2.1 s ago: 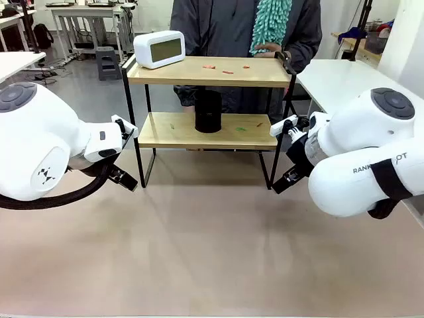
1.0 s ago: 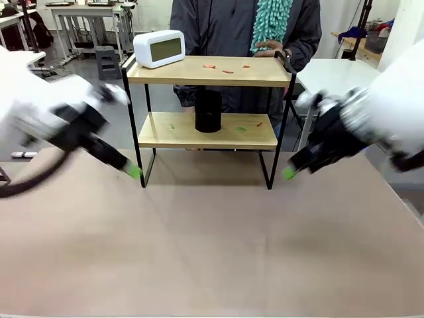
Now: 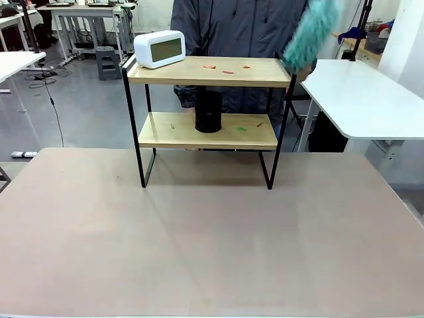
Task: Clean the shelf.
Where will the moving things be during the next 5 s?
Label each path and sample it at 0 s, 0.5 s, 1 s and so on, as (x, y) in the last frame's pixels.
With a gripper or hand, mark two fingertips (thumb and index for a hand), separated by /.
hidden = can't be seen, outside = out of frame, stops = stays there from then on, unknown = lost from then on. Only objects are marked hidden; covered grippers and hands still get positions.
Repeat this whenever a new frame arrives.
turquoise microfiber duster: (313, 28) (322, 48) (331, 69) (341, 89) (340, 89) (338, 89) (338, 89) (352, 81) (378, 99) (388, 144) (388, 143)
hand on the left: (201, 144)/(197, 152) (201, 144)/(197, 152) (201, 144)/(197, 152) (201, 144)/(197, 152) (201, 144)/(197, 152) (201, 144)/(197, 152) (200, 144)/(197, 152) (194, 144)/(191, 152) (180, 143)/(177, 152) (170, 143)/(166, 151) (172, 142)/(168, 151)
hand on the right: (300, 60)/(291, 68) (303, 64)/(293, 72) (305, 68)/(296, 75) (307, 72)/(298, 78) (307, 71)/(298, 78) (305, 70)/(297, 77) (304, 71)/(296, 78) (293, 100)/(290, 107) (276, 141)/(280, 150) outside outside
robot's right gripper: outside outside outside (380, 118)/(370, 84) (363, 115)/(356, 80) (355, 104)/(353, 95) (354, 105)/(352, 97) (357, 102)/(356, 97) outside outside outside

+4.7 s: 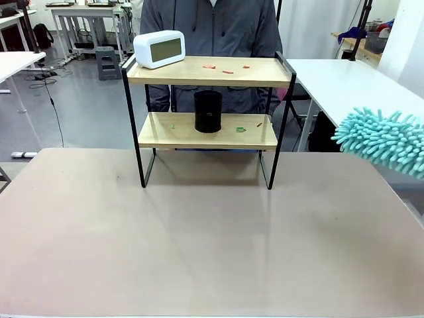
turquoise microfiber duster: (388, 144) (388, 143) (388, 142) (384, 148) (347, 159) (333, 156) (308, 143) (293, 137) (281, 133) (270, 129) (269, 134)
black cylindrical cup: (208, 111) (209, 110) (212, 101) (229, 47) (231, 26) (233, 23) (240, 17) (250, 14) (261, 13) (272, 12) (271, 12)
hand on the left: (169, 142)/(165, 151) (173, 142)/(170, 151) (177, 142)/(174, 150) (174, 143)/(170, 151) (171, 143)/(167, 151) (171, 143)/(167, 151) (179, 143)/(176, 151) (188, 143)/(185, 151) (197, 142)/(194, 151) (207, 141)/(203, 150) (207, 141)/(203, 150)
hand on the right: outside outside (220, 87)/(223, 104) (244, 40)/(238, 51) (244, 19)/(238, 29) (245, 16)/(240, 27) (251, 9)/(246, 20) (262, 7)/(256, 18) (273, 7)/(267, 17) (285, 7)/(278, 17) (284, 8)/(277, 18)
robot's right gripper: outside outside outside outside outside (384, 172)/(381, 173) (344, 162)/(340, 163) (312, 145)/(307, 144) (289, 148)/(285, 147) (288, 155)/(283, 154) (287, 163)/(283, 162)

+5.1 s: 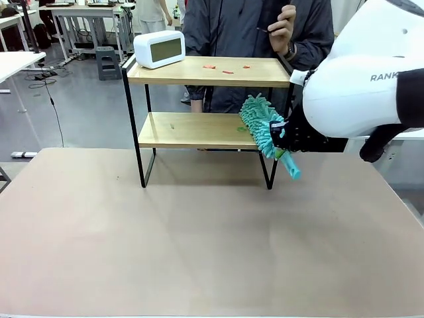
turquoise microfiber duster: (268, 135) (236, 135) (212, 134) (196, 136) (224, 166) (268, 162) (321, 153) (376, 142) (397, 138) stops
black cylindrical cup: (271, 12) (270, 12) (267, 11) (263, 9) (261, 11) (260, 11) (255, 38) (249, 71) (233, 94) (215, 107) (215, 107)
white digital clock: (160, 49) (160, 49) (160, 49) (160, 49) (160, 49) (160, 49) (160, 49) (160, 49) (160, 49) (160, 49) (167, 40)
small green scrap: (172, 126) (172, 126) hidden hidden (154, 205) stops
larger green scrap: (241, 129) hidden hidden hidden (165, 210) stops
hand on the left: (207, 141)/(203, 150) (206, 141)/(203, 150) (205, 141)/(201, 150) (203, 140)/(199, 150) (201, 140)/(197, 150) (201, 140)/(197, 150) (200, 140)/(197, 150) (200, 140)/(196, 150) (187, 127)/(186, 140) (165, 90)/(166, 108) (156, 11)/(153, 29)
hand on the right: (284, 7)/(277, 18) (281, 8)/(275, 18) outside outside (271, 7)/(265, 18) (270, 7)/(264, 18) (264, 31)/(258, 41) (255, 60)/(250, 69) (241, 79)/(238, 93) (235, 96)/(236, 116) (274, 132)/(278, 142)
robot's right gripper: (287, 164)/(283, 163) (254, 165)/(249, 163) (231, 158)/(227, 157) (220, 162)/(216, 162) (261, 181)/(259, 181) (325, 188)/(325, 187) (418, 177)/(419, 175) outside outside stops

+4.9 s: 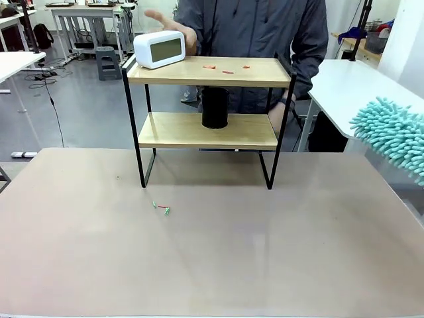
turquoise microfiber duster: (396, 139) (396, 133) (354, 83) (339, 62) (321, 54) (294, 53) (271, 61) (261, 70) (285, 78) (347, 85) (369, 100)
white digital clock: (160, 49) (195, 3) (213, 4) (219, 5) (220, 6) (228, 5) (241, 5) (253, 4) (249, 3) (239, 3) (212, 17)
larger pink scrap: (209, 67) (209, 67) (209, 67) (209, 67) (209, 67) hidden hidden (192, 178) (203, 213) (205, 222) (205, 222)
thin red scrap: (228, 72) (228, 72) (228, 72) (228, 72) (228, 72) (218, 81) (202, 95) hidden (181, 248) stops
small pink scrap: (246, 67) (246, 67) (246, 67) (246, 67) (246, 67) (229, 72) (200, 80) (179, 149) (177, 213) stops
hand on the left: (145, 13)/(144, 34) (198, 7)/(185, 8) (210, 8)/(217, 3) (213, 10)/(227, 1) (212, 10)/(228, 1) (220, 8)/(237, 0) (233, 6)/(250, 0) (245, 3)/(263, 0) (241, 3)/(259, 0) (231, 3)/(249, 0) (211, 13)/(214, 7)
hand on the right: (272, 129)/(275, 140) (285, 146)/(290, 153) (275, 146)/(278, 153) (271, 146)/(273, 152) (271, 146)/(273, 152) (274, 146)/(277, 153) (279, 147)/(283, 154) (283, 147)/(287, 154) (281, 147)/(285, 154) (277, 147)/(281, 154) (276, 147)/(280, 154)
robot's right gripper: outside outside (398, 68)/(393, 67) (371, 87)/(366, 86) (344, 67)/(338, 68) (316, 76)/(311, 77) (283, 85)/(279, 85) (302, 85)/(300, 86) (349, 89)/(351, 89) outside outside

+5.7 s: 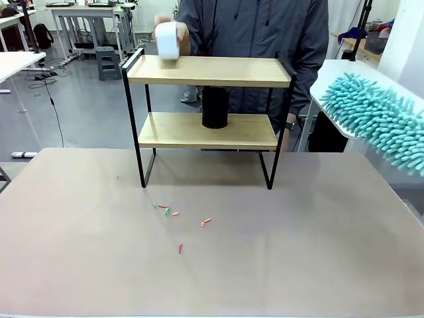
turquoise microfiber duster: (382, 123) (382, 122) (382, 96) (359, 41) (320, 119) (295, 141) (280, 139) (274, 133) (274, 133) (274, 130) (274, 130)
white digital clock: (168, 40) (161, 50) stops
hand on the left: (180, 30)/(157, 19) (160, 38)/(134, 37) (134, 71)/(126, 76) (201, 141)/(198, 150) (199, 141)/(196, 150) (199, 141)/(196, 150) outside outside outside outside outside
robot's left gripper: outside outside outside (82, 28)/(102, 43) (133, 74)/(143, 83) (169, 87)/(175, 89) (204, 124)/(207, 118) (207, 137)/(214, 133) (203, 127)/(212, 129) (201, 128)/(214, 132) (214, 146)/(217, 146)
robot's right gripper: outside outside outside outside outside (386, 148)/(390, 148) (351, 140)/(354, 138) (349, 134)/(352, 132) (346, 136)/(349, 134) stops

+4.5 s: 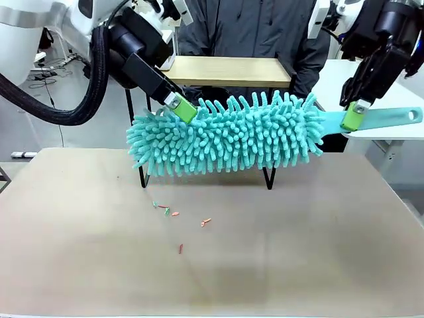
turquoise microfiber duster: (274, 130) (274, 130) (274, 131) (276, 131) (269, 124) (255, 113) (148, 38) (40, 25) (41, 85) (51, 107) (50, 102)
hand on the left: outside outside outside outside outside outside (200, 142)/(197, 150) (200, 142)/(196, 150) (164, 129)/(161, 140) (104, 101)/(100, 108) (91, 81)/(84, 76)
robot's left gripper: (201, 128)/(214, 132) (214, 146)/(217, 146) (213, 151)/(213, 151) (211, 152)/(213, 152) (208, 150)/(210, 150) (186, 142)/(189, 143) (143, 62)/(147, 64) (14, 34)/(16, 40) (59, 121)/(59, 126) (54, 118)/(54, 124) (56, 118)/(55, 124)
robot's right gripper: (344, 134)/(347, 132) (344, 134)/(347, 132) (344, 134)/(347, 132) (339, 132)/(357, 119) (338, 114)/(351, 97) (373, 133)/(372, 109) (368, 180)/(358, 157) (372, 165)/(364, 141) stops

